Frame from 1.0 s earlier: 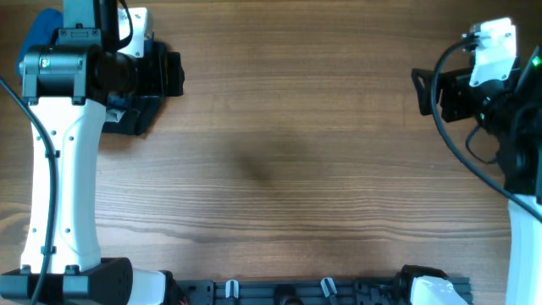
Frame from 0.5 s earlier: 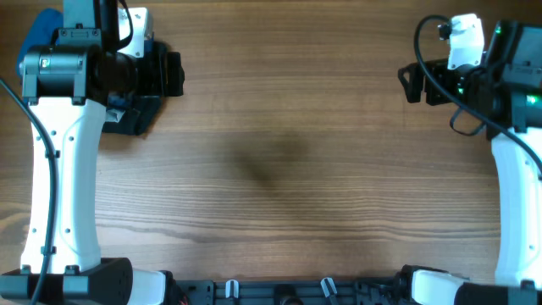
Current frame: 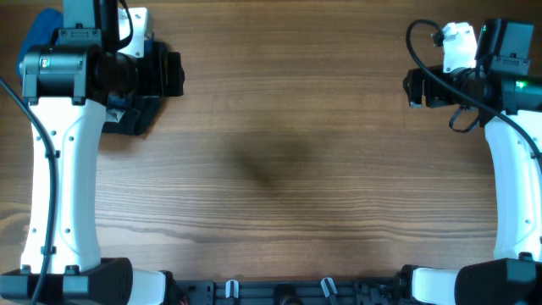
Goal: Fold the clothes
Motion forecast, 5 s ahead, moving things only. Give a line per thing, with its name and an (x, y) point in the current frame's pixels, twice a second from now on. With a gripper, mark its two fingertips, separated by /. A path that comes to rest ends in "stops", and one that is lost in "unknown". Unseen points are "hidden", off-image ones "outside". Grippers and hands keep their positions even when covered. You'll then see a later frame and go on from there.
robot's left gripper: (135, 77)/(184, 76) (133, 74)/(183, 74) (133, 100)/(185, 108) (151, 158)/(194, 162) stops
robot's right gripper: (405, 83)/(451, 76) (406, 83)/(452, 76) (406, 83)/(453, 76) (406, 83)/(453, 76) (406, 83)/(453, 76) (406, 83)/(453, 76) (406, 83)/(453, 76) (421, 80)/(481, 66) (398, 123)/(452, 113) (377, 160)/(421, 153) (379, 160)/(424, 152)

